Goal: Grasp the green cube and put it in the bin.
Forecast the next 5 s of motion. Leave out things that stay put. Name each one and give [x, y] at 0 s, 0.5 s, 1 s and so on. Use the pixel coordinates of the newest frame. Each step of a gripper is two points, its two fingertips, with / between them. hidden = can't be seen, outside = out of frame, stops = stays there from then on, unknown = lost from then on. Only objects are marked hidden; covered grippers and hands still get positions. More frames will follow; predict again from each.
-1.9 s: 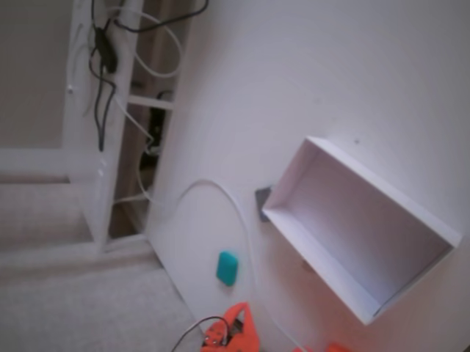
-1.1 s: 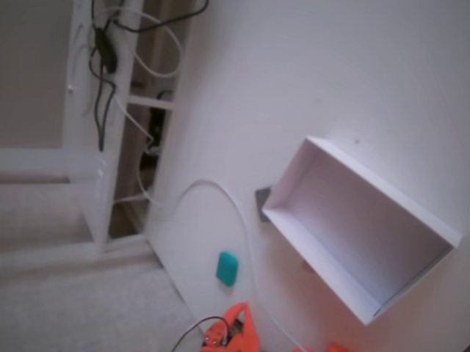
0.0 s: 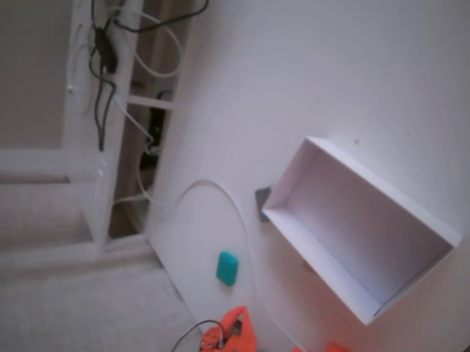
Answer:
orange gripper: [241, 308]/[245, 307] [112, 313]/[167, 309] [150, 259]/[200, 268] [189, 259]/[234, 265] [198, 268]/[238, 268] [209, 273]/[246, 271] [212, 272]/[249, 271] [212, 270]/[249, 270] [214, 269]/[250, 270] [221, 268]/[252, 271] [226, 265]/[248, 268]

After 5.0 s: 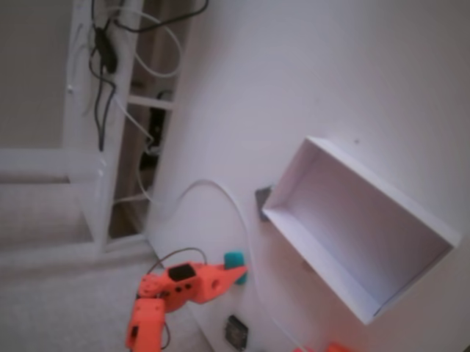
green block: [235, 268] [235, 268] [209, 260] [178, 245] [200, 215] [270, 201] [303, 190] [316, 183] stops
orange gripper: [226, 265]/[248, 268] [226, 265]/[248, 268] [200, 258]/[222, 259] [166, 243]/[193, 243] [181, 209]/[219, 214] [237, 193]/[288, 208] [190, 220]/[253, 215] [116, 270]/[186, 237] [94, 320]/[161, 287] [180, 292]/[230, 295] [234, 296]/[247, 295]

